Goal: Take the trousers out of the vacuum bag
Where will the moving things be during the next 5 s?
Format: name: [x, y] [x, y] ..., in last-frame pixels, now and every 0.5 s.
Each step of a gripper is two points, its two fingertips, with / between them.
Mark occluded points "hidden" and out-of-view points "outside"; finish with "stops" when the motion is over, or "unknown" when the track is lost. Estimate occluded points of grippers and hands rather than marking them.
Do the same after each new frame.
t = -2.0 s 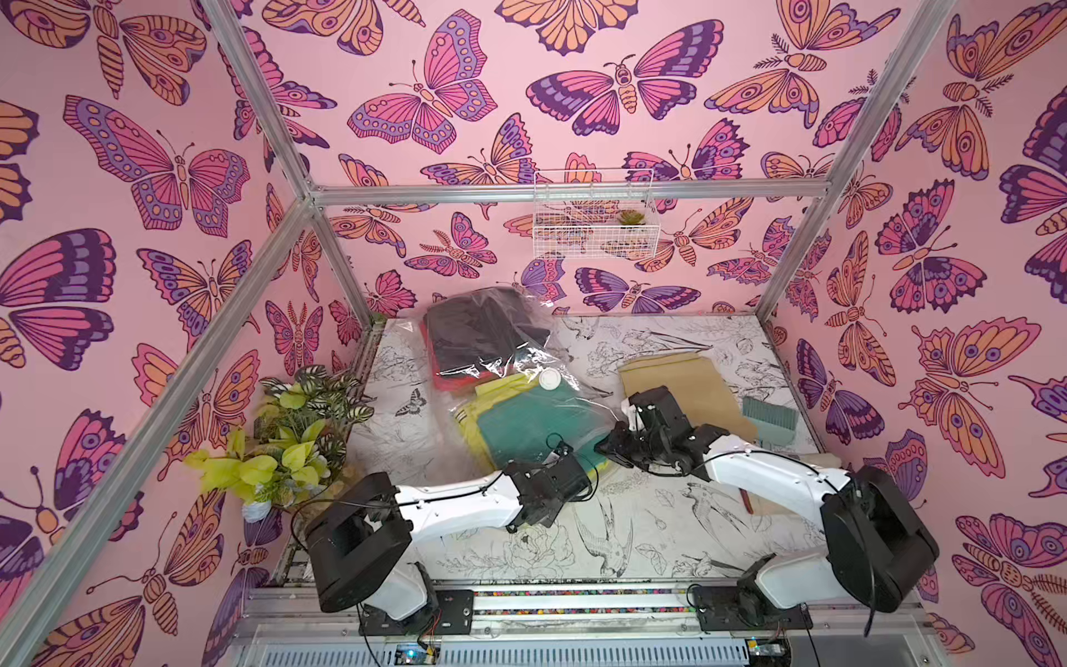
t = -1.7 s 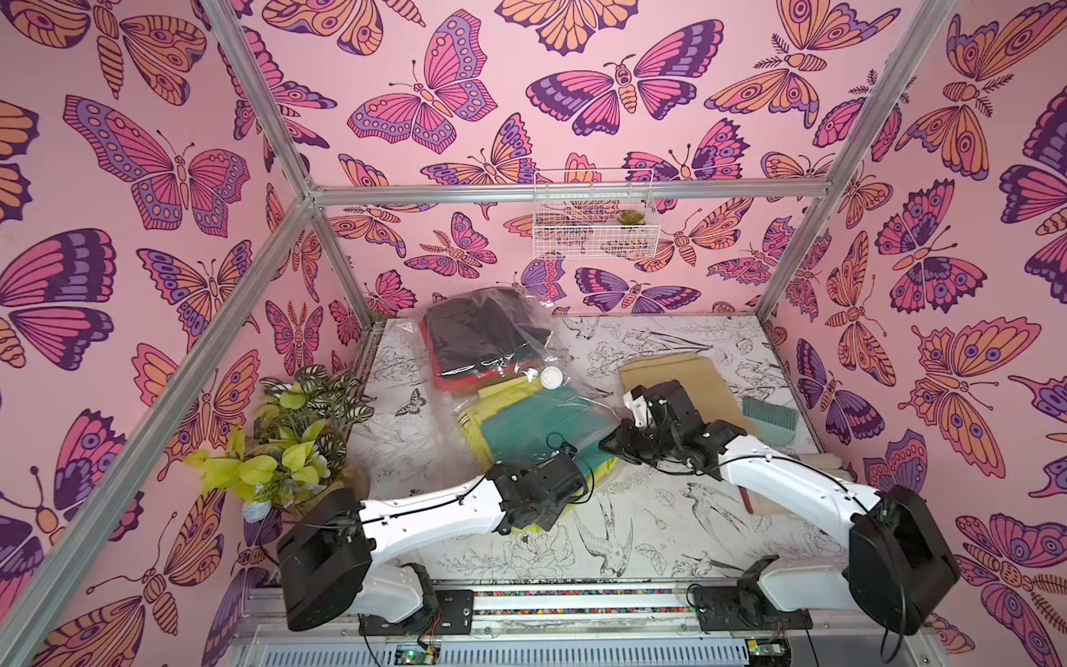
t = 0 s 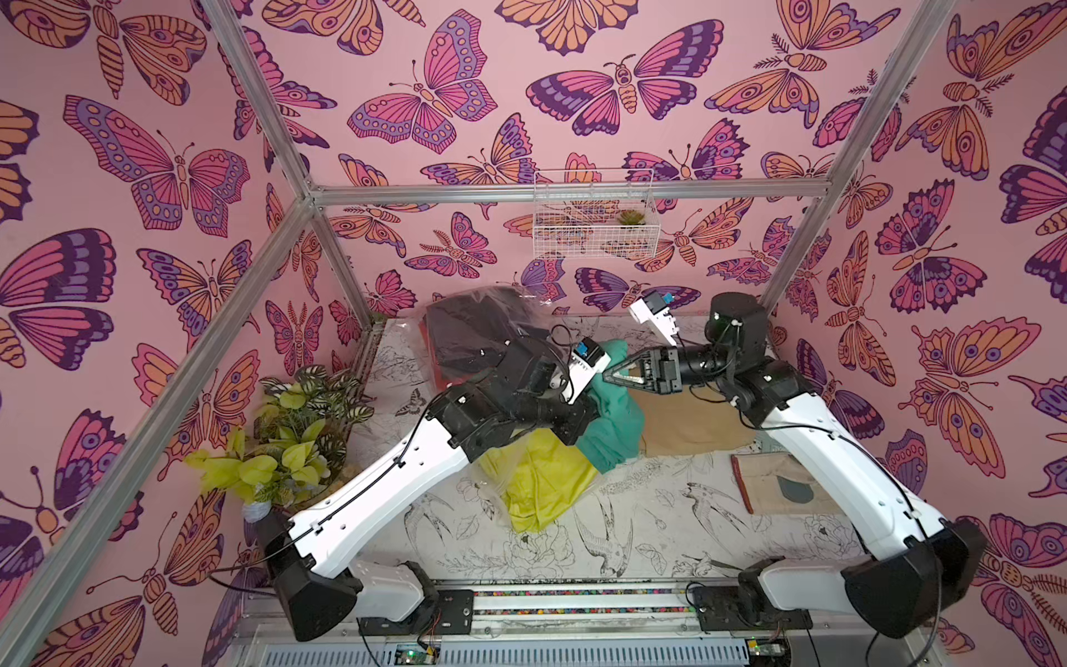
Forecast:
teal green trousers: [603, 410] [613, 348] [609, 315] [612, 330] [624, 343] [643, 327] [662, 322] [678, 346] [685, 373] [679, 391] [681, 400]
robot's left gripper: [599, 409]/[602, 412] [607, 347]/[611, 350] [603, 319]/[606, 321] [599, 341]/[602, 342] [599, 329]/[602, 331] [615, 309]/[618, 311] [632, 313]/[635, 315] [648, 362]/[651, 364] [652, 405]/[655, 408] [649, 427]/[658, 434] [620, 433]/[652, 459]
robot's right gripper: [604, 378]/[603, 377] [601, 311]/[599, 311] [599, 279]/[597, 280] [633, 285]/[633, 287] [659, 302]/[661, 305] [679, 287]/[680, 290] [695, 292]/[696, 295] [712, 335]/[714, 338] [720, 387]/[723, 390] [720, 421]/[728, 431] [743, 415]/[766, 435]

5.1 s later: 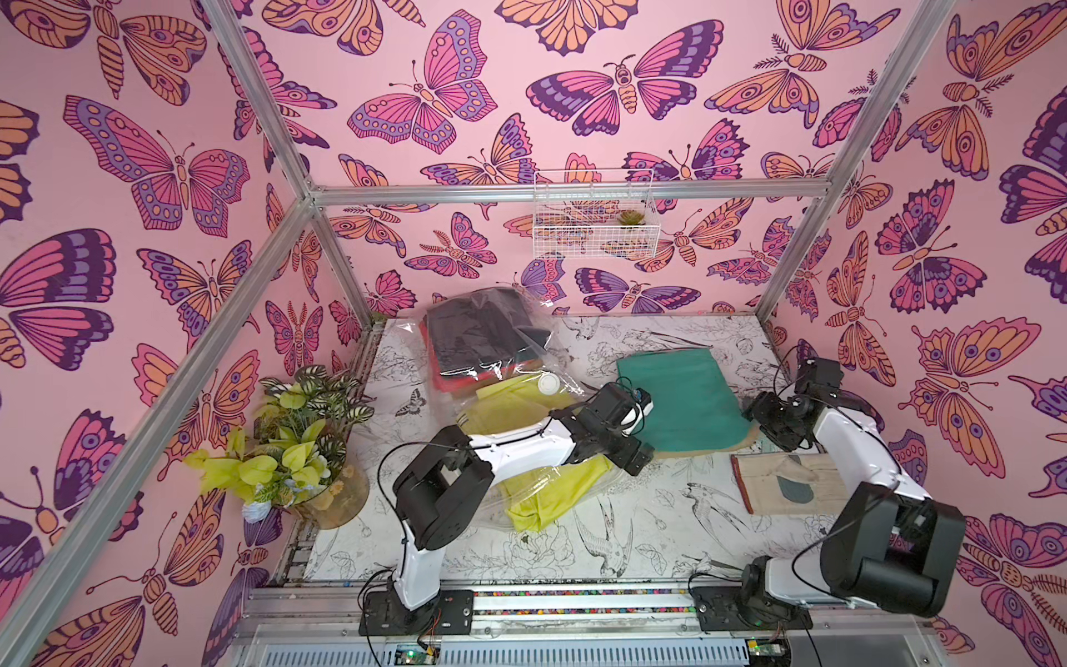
robot's left gripper: [620, 433]/[652, 459] [594, 431]/[629, 457] [543, 457]/[577, 482] [551, 454]/[563, 461] [558, 447]/[565, 451] [555, 441]/[572, 450] [554, 463]/[579, 481] [562, 483]/[592, 508] [556, 478]/[591, 501] [556, 490]/[586, 512] [567, 506]/[574, 511]
robot's right gripper: [743, 415]/[766, 435] [679, 392]/[703, 403] [636, 446]/[655, 453] [620, 473]/[633, 480] [602, 465]/[616, 474] [595, 458]/[610, 470] [588, 451]/[600, 460] [594, 447]/[596, 448] [605, 444]/[606, 445] [613, 443]/[614, 445] [614, 445]/[616, 446]

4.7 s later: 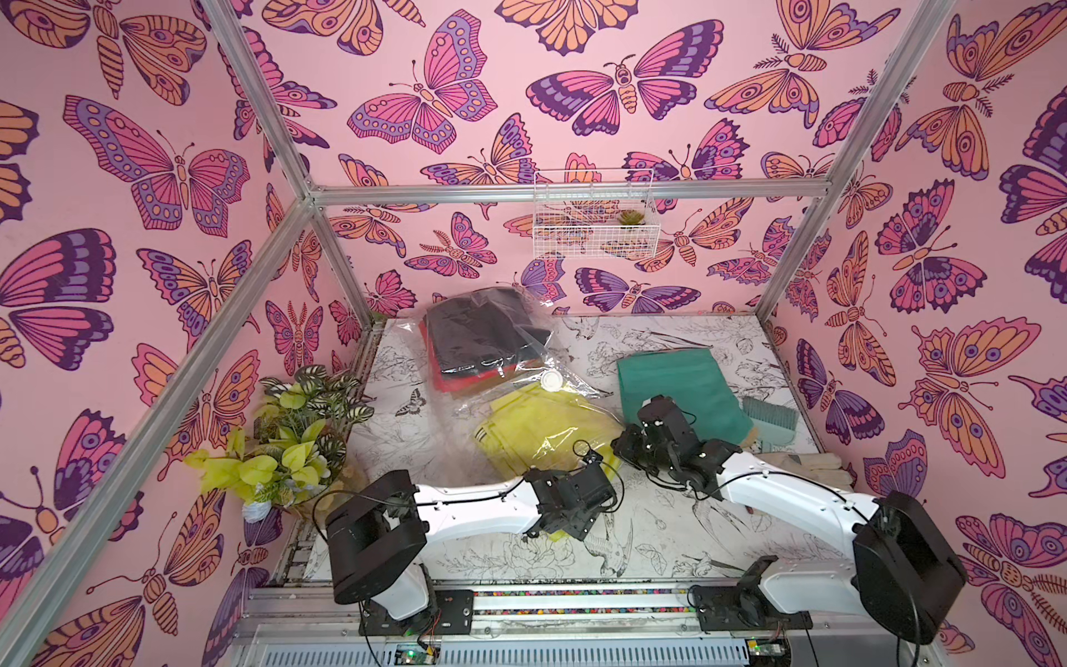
yellow trousers: [547, 455] [545, 455] [544, 455] [542, 455] [546, 457] [548, 457] [550, 458] [562, 460] [584, 463] [605, 464] [630, 430]
robot's left gripper: [555, 492]/[585, 514] [570, 508]/[571, 509] [565, 505]/[567, 507] [550, 501]/[573, 517] [551, 501]/[587, 531] [561, 509]/[567, 514] [563, 507]/[566, 509] [568, 499]/[571, 501] [589, 484]/[592, 487] [610, 457]/[612, 460] [633, 423]/[636, 426]
robot's right gripper: [613, 444]/[615, 445] [614, 446]/[615, 447] [601, 446]/[620, 458] [602, 455]/[604, 456] [605, 449]/[607, 450] [606, 449]/[609, 451] [606, 452]/[609, 453] [610, 455]/[612, 454] [626, 474]/[628, 472] [627, 452]/[628, 450] [646, 415]/[648, 413]

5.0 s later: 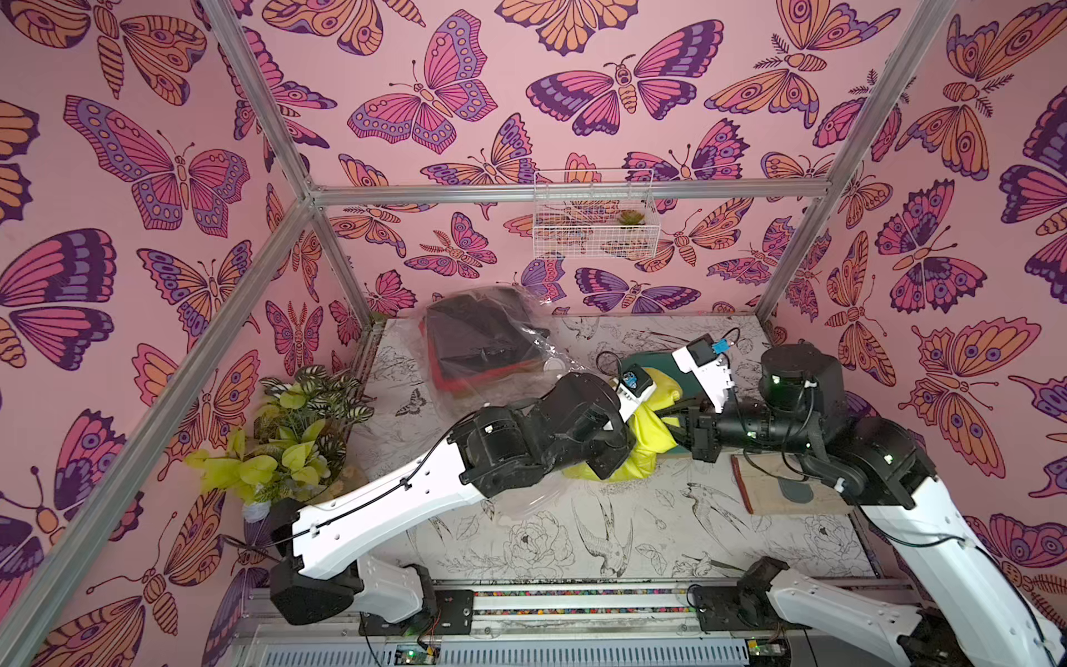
yellow trousers: [629, 430] [666, 406] [675, 398] [680, 383] [678, 344] [676, 327] [687, 317] [676, 319] [666, 315] [677, 331] [698, 354]
robot's left gripper: [628, 427]/[631, 430] [655, 412]/[658, 415] [659, 397]/[662, 400] [669, 361]/[672, 364] [664, 311]/[667, 313] [658, 293]/[660, 295] [666, 297]/[669, 299] [655, 294]/[658, 295] [640, 291]/[642, 293] [653, 322]/[656, 324] [660, 370]/[662, 372]
robot's right gripper: [642, 420]/[644, 418] [666, 405]/[667, 403] [681, 378]/[684, 378] [712, 336]/[716, 337] [714, 295]/[717, 296] [712, 279]/[715, 281] [724, 278]/[727, 279] [713, 282]/[716, 283] [696, 283]/[699, 284] [710, 319]/[712, 320] [724, 362]/[727, 364]

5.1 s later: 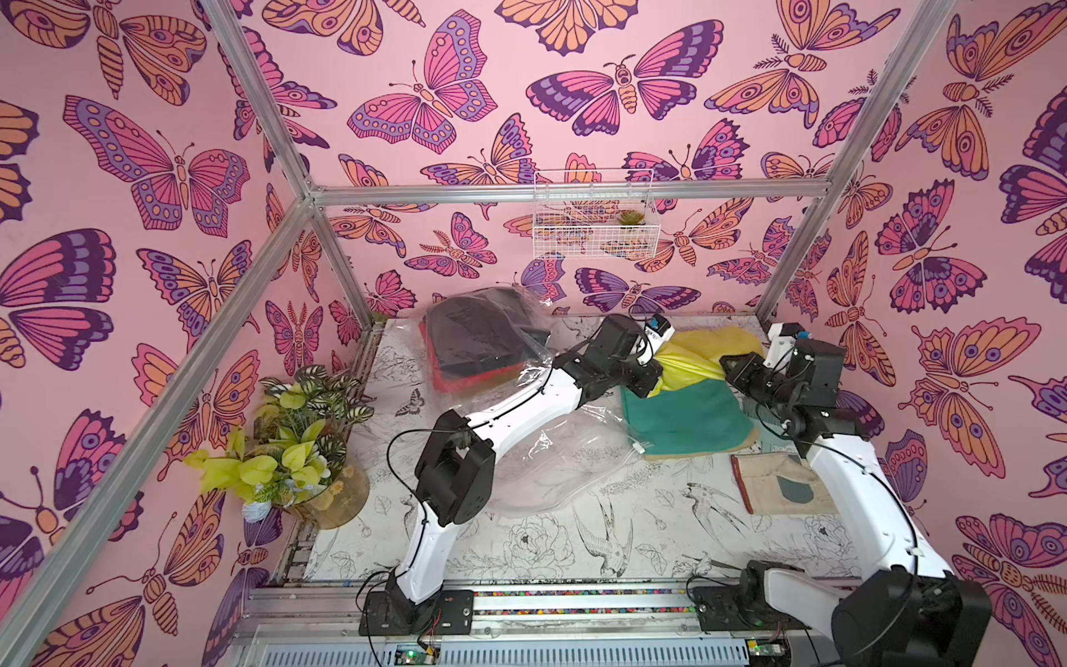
yellow trousers: [700, 357] [692, 376] [688, 390] [692, 397] stops
robot's left gripper: [660, 367]/[662, 369] [656, 412]/[658, 414] [631, 428]/[651, 447] [623, 418]/[656, 441] [635, 387]/[665, 394] [639, 366]/[662, 367] [648, 364]/[659, 364] [648, 364]/[650, 363] [642, 361]/[643, 361] [622, 356]/[648, 353] [589, 347]/[627, 352]
robot's right gripper: [724, 359]/[727, 361] [719, 408]/[721, 410] [721, 430]/[723, 433] [729, 438]/[745, 455] [736, 421]/[767, 450] [721, 411]/[752, 435] [717, 411]/[747, 433] [714, 409]/[744, 431] [711, 409]/[740, 430] [699, 409]/[727, 429] [641, 406]/[669, 414]

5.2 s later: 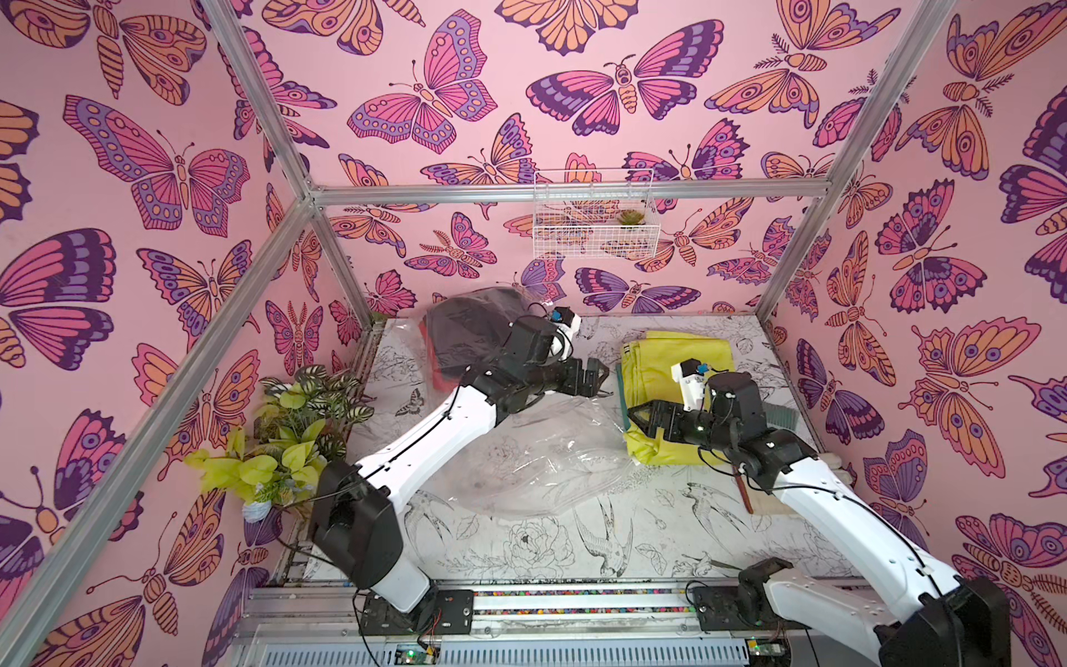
clear vacuum bag with white valve: [522, 434] [522, 434] [522, 434] [522, 434] [521, 433] [519, 426] stops
robot's left gripper: [571, 363]/[609, 371] [523, 440]/[564, 465] [516, 460]/[553, 487] [514, 463]/[543, 484] [530, 463]/[531, 464] [537, 443]/[538, 443] [539, 427]/[540, 427] [541, 417]/[542, 417] [529, 414]/[535, 416] [503, 405]/[546, 421] [524, 416]/[534, 419]
robot's right gripper: [629, 412]/[657, 417] [617, 437]/[645, 438] [622, 444]/[650, 444] [624, 452]/[652, 453] [618, 466]/[642, 463] [564, 508]/[585, 495] [529, 503]/[547, 496] [515, 491]/[528, 491] [518, 482]/[530, 483] [526, 482]/[538, 484] [530, 483]/[542, 485]

